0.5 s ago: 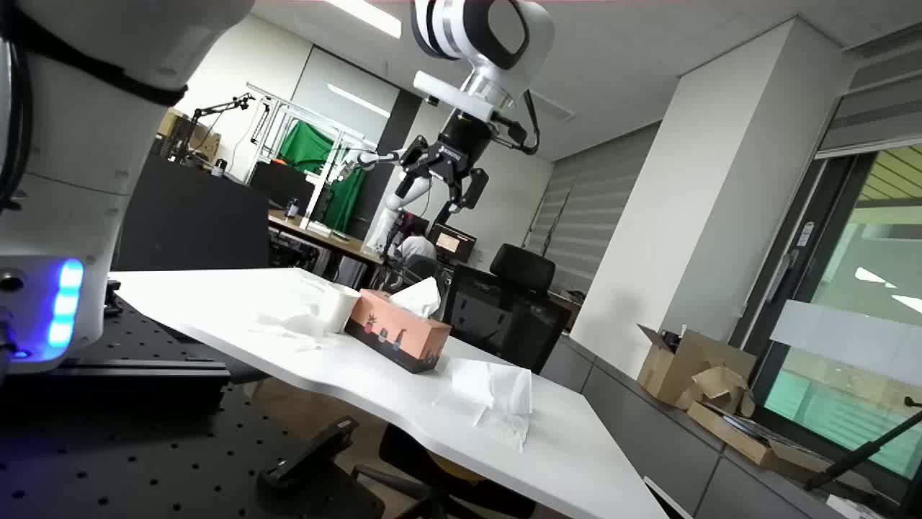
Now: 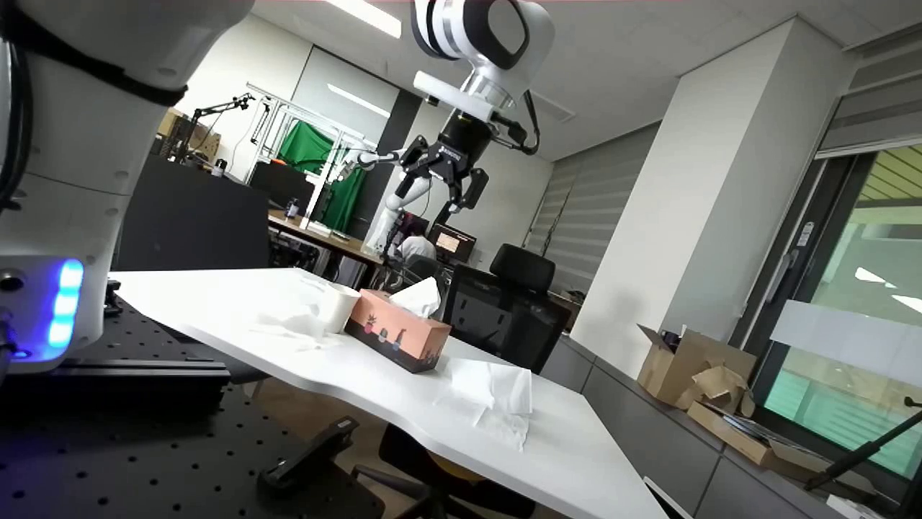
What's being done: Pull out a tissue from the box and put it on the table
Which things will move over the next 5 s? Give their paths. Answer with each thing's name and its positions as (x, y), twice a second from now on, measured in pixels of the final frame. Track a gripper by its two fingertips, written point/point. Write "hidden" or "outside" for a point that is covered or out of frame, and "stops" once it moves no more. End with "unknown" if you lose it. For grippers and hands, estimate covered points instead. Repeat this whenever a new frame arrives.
gripper: (439, 220)/(402, 196) (437, 231)/(395, 205) (432, 274)/(390, 257) (446, 287)/(411, 281) (451, 293)/(417, 288) (451, 293)/(417, 288) (451, 285)/(417, 282) (444, 282)/(412, 278) (450, 290)/(423, 288) (443, 297)/(432, 296) (432, 290)/(432, 290)

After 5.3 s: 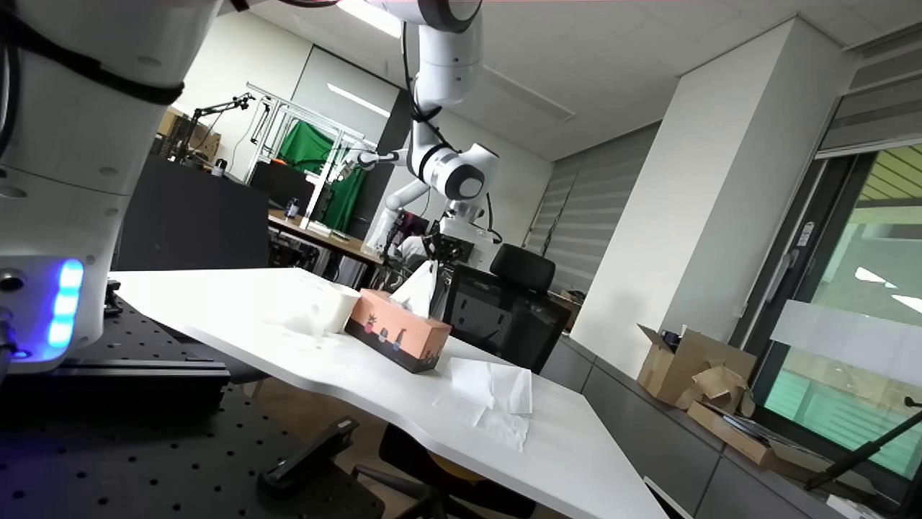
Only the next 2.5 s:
white tissue: (416, 291) (427, 272) (464, 277) (504, 328) (511, 379) (511, 395)
gripper: (433, 270)/(433, 270) (449, 235)/(449, 235) (490, 230)/(489, 230) (533, 292)/(533, 292) (539, 375)/(539, 375) (540, 387)/(526, 384)

